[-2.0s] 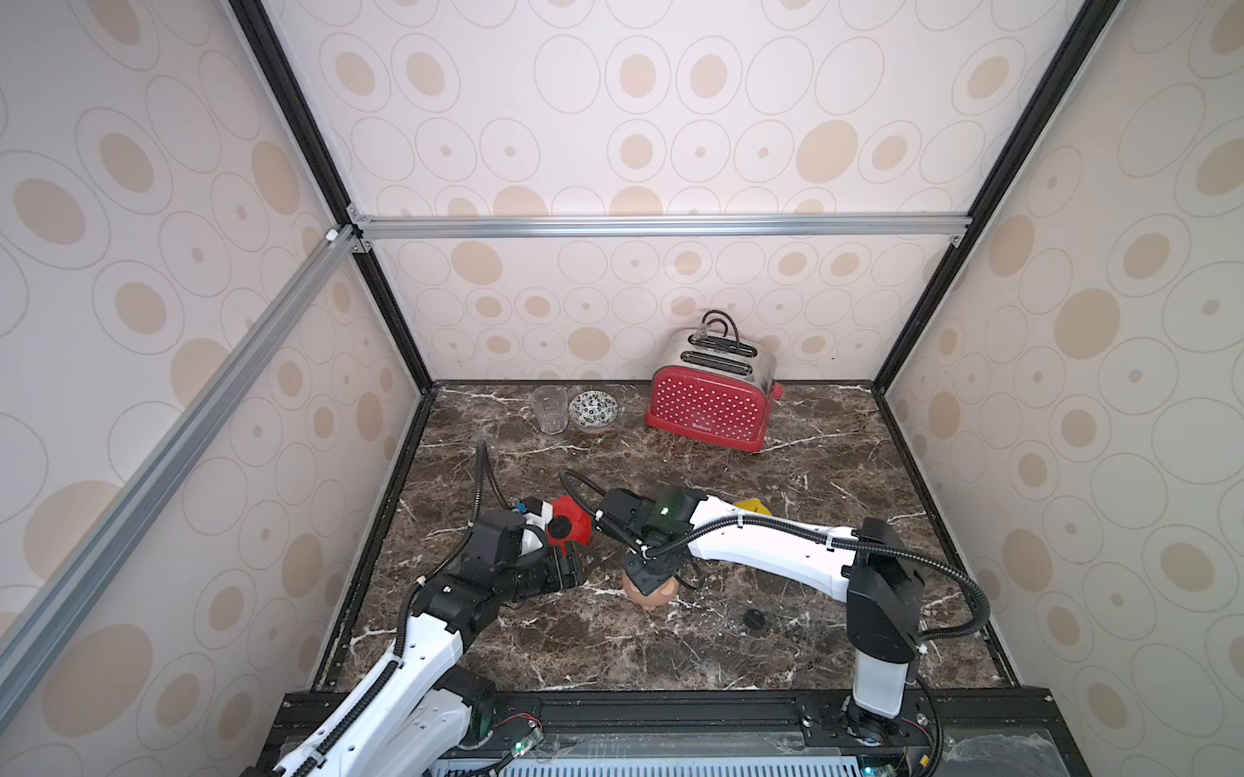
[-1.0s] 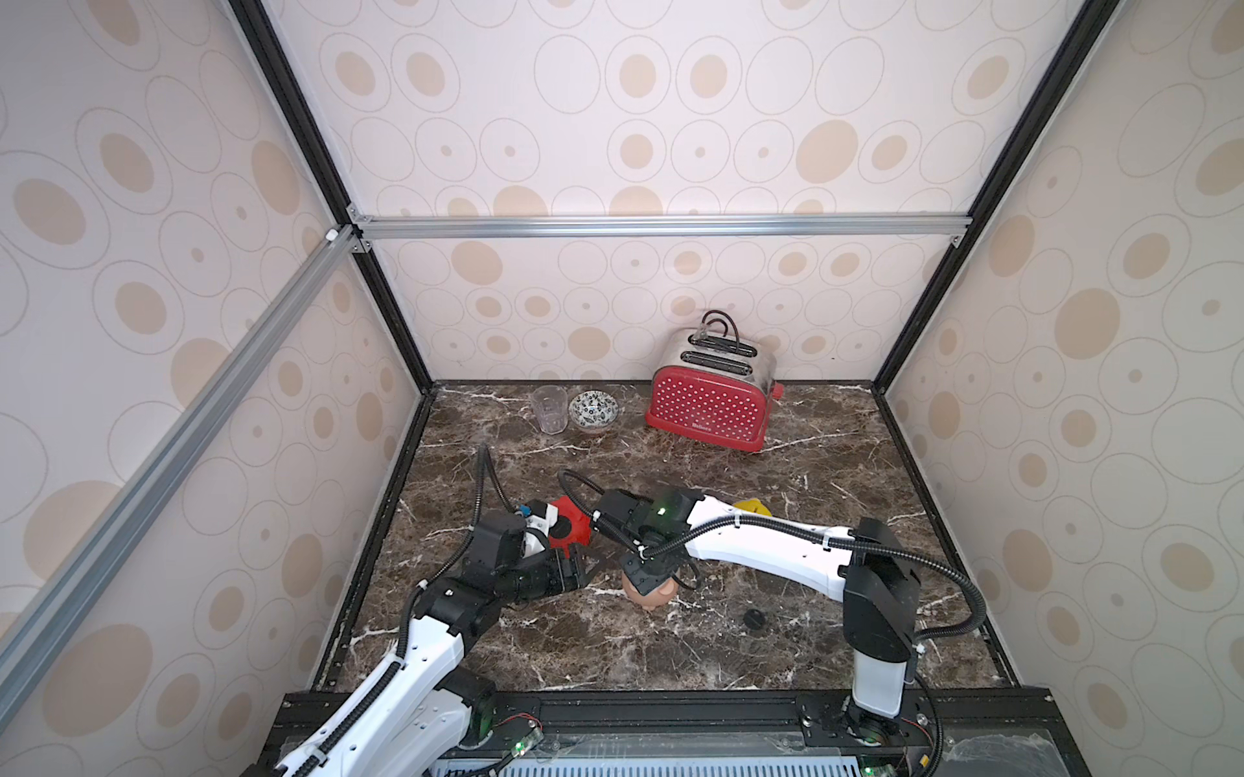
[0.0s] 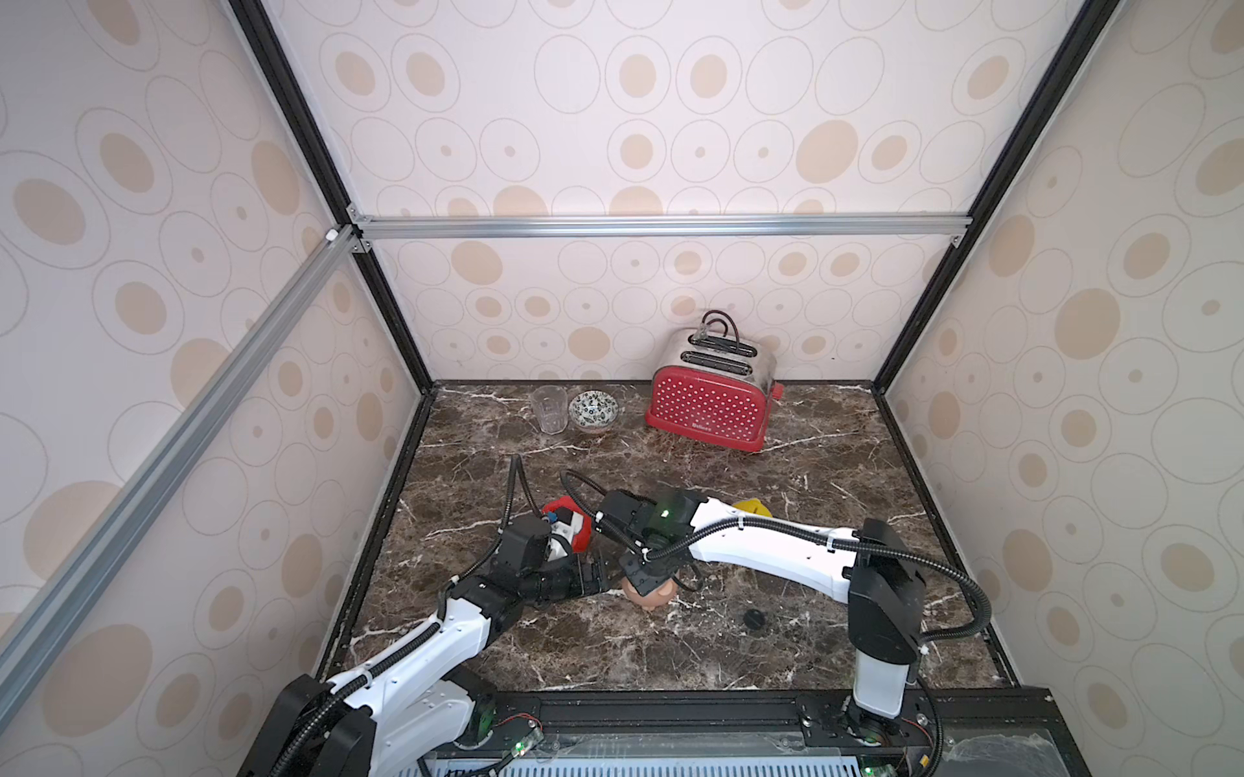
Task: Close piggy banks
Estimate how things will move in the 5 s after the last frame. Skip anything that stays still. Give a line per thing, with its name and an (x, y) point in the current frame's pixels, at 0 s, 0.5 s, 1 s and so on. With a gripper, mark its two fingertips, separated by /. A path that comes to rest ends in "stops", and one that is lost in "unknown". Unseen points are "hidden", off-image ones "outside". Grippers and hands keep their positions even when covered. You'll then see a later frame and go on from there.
robot's left gripper: (600, 580)/(630, 569) (605, 576)/(634, 564) (610, 571)/(637, 557) (614, 568)/(640, 551) (620, 566)/(646, 549) (623, 564)/(648, 546) stops

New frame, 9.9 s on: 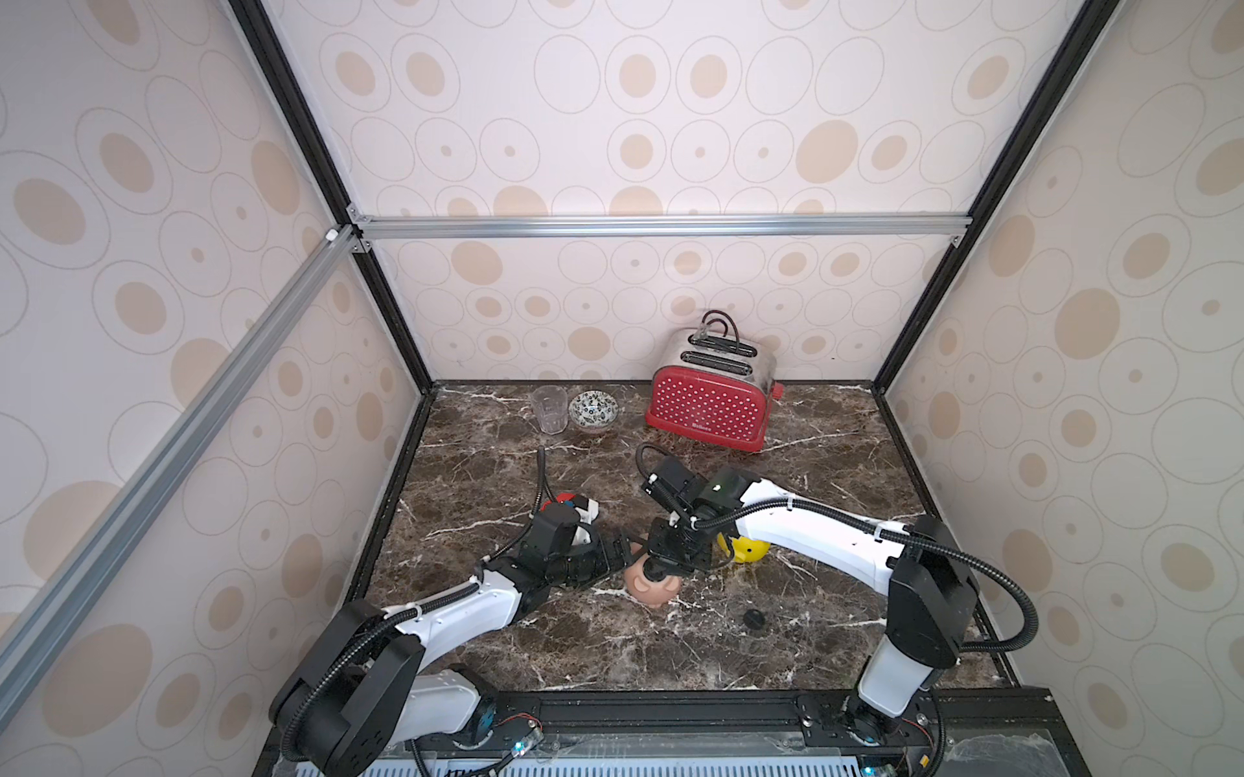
yellow piggy bank: (744, 530) (744, 530) (744, 530) (744, 530) (744, 530) (744, 530) (742, 526) (740, 519) (737, 501) stops
robot's left gripper: (619, 566)/(649, 547) (620, 556)/(649, 539) (618, 538)/(650, 523) (646, 514)/(680, 501) (697, 504)/(731, 494) (707, 517)/(738, 507) (720, 512)/(747, 503) (722, 506)/(749, 496) (719, 487)/(748, 476) stops
robot's right gripper: (654, 568)/(662, 571) (656, 561)/(664, 564) (679, 520)/(703, 525) (742, 503)/(787, 519) (758, 535)/(784, 564) (754, 523)/(776, 554) (751, 522)/(771, 554) (747, 506)/(762, 534) (743, 483)/(757, 510) (751, 480)/(766, 511) (754, 478)/(764, 508)

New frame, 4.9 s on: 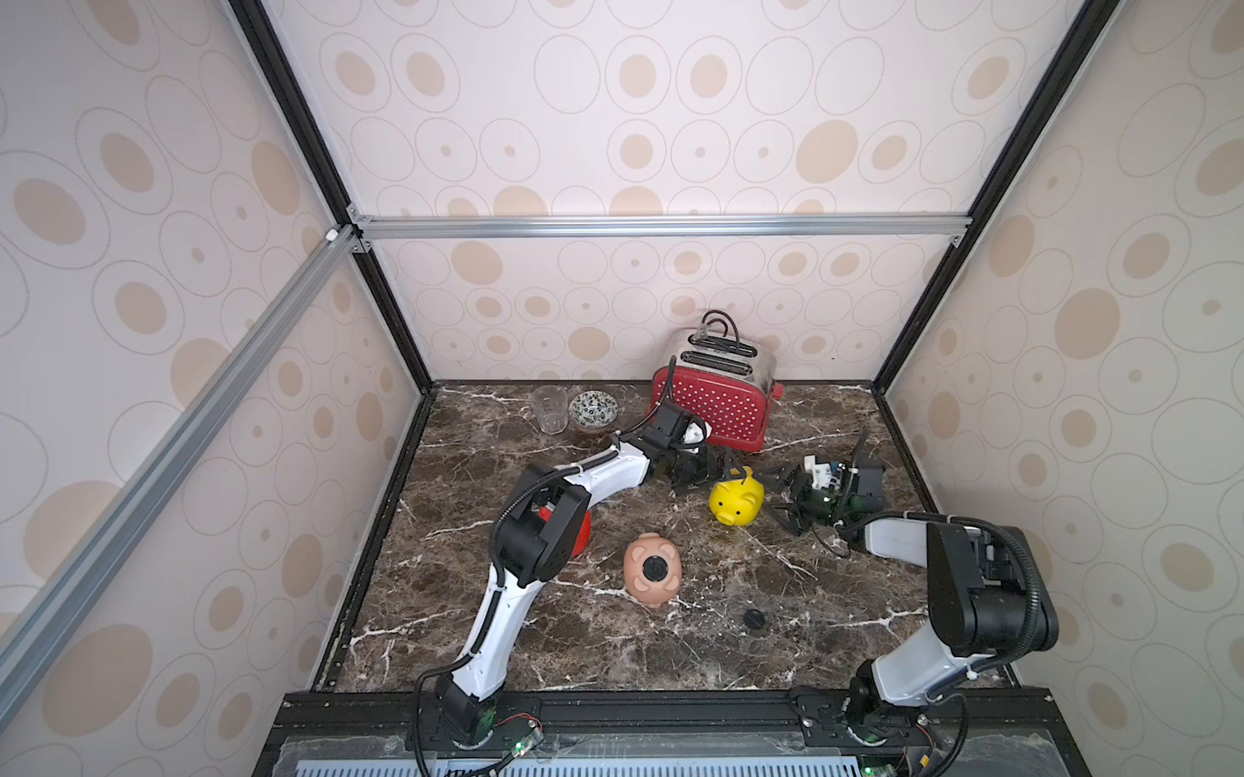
robot's left gripper: (710, 487)/(742, 474) (711, 490)/(740, 478) (714, 488)/(739, 477) (715, 487)/(739, 476) (712, 482)/(736, 471) (710, 483)/(734, 472) (709, 482)/(733, 471) (708, 482)/(731, 472) (702, 481)/(726, 470) (696, 488)/(720, 477) (694, 498)/(719, 486)

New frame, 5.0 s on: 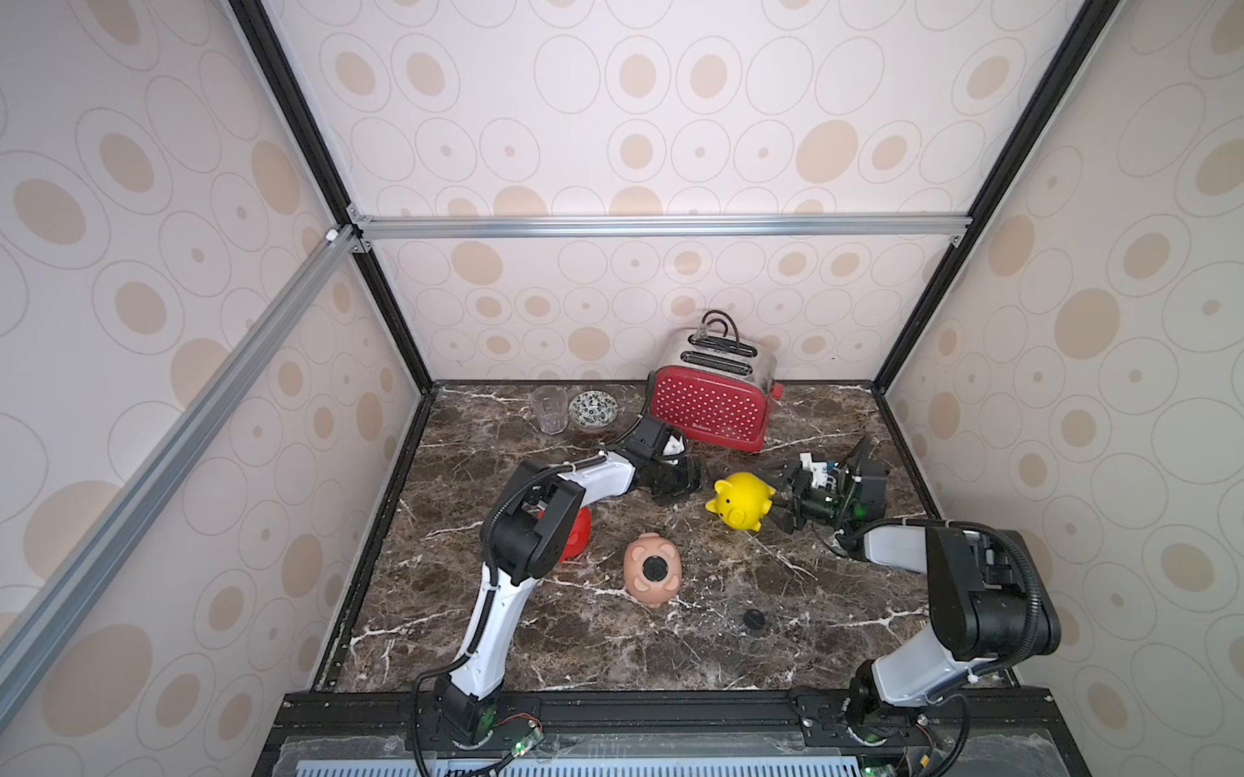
robot's left gripper: (694, 498)/(719, 486) (694, 499)/(722, 487) (694, 500)/(722, 488) (689, 502)/(718, 491) (693, 487)/(721, 478) (715, 482)/(743, 475) (713, 495)/(742, 489) stops
robot's right gripper: (752, 471)/(756, 502) (751, 474)/(762, 503) (752, 492)/(769, 520) (759, 496)/(782, 523) (765, 508)/(790, 532) (772, 500)/(795, 529) (771, 498)/(787, 529) (767, 496)/(779, 526) stops

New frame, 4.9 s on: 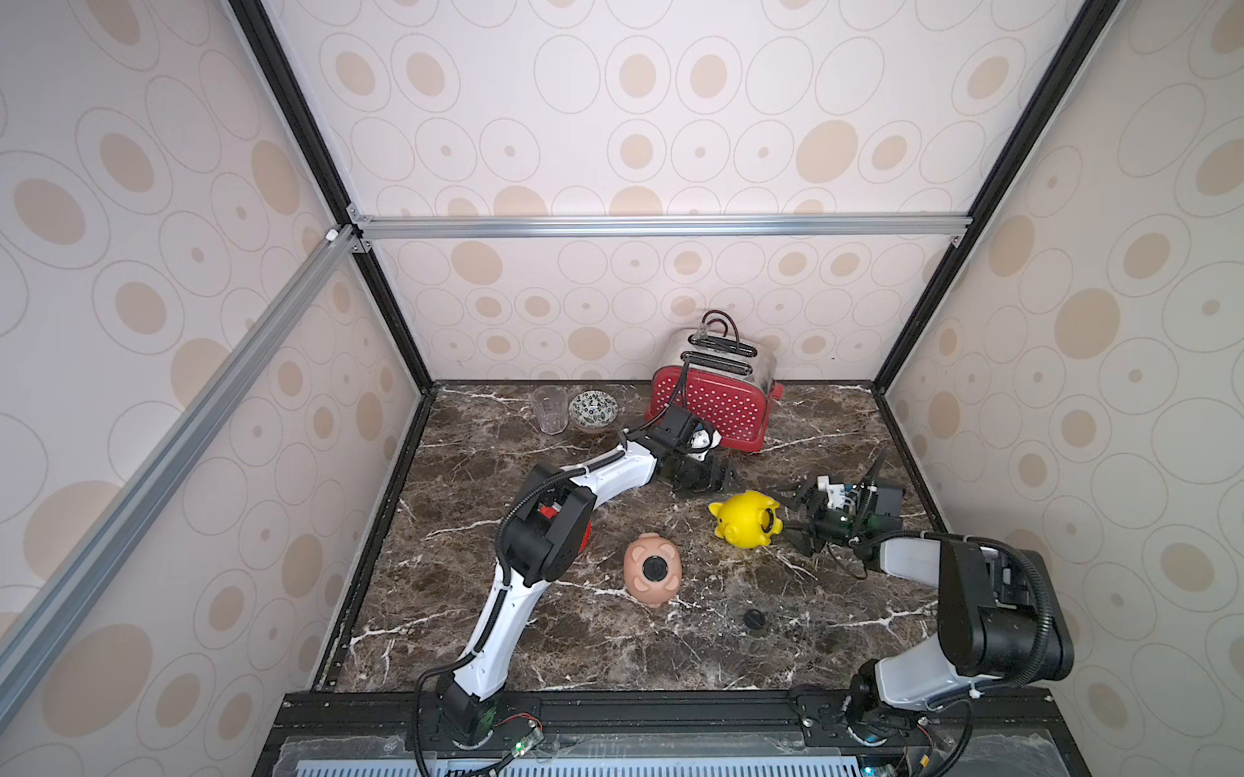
robot's left gripper: (716, 496)/(744, 490) (712, 508)/(740, 502) (712, 508)/(740, 502) (710, 507)/(739, 501) (707, 504)/(737, 498) (705, 502)/(736, 495) (697, 496)/(729, 488) (687, 491)/(720, 484) (680, 456)/(715, 451) (656, 466)/(692, 462) (640, 481)/(678, 477)
robot's right gripper: (768, 492)/(775, 525) (769, 488)/(775, 520) (769, 486)/(775, 518) (767, 482)/(772, 514) (764, 481)/(769, 513) (762, 479)/(768, 510) (761, 482)/(767, 514) (761, 485)/(769, 516) (767, 493)/(784, 517) (763, 540)/(767, 542) (736, 575)/(736, 575)

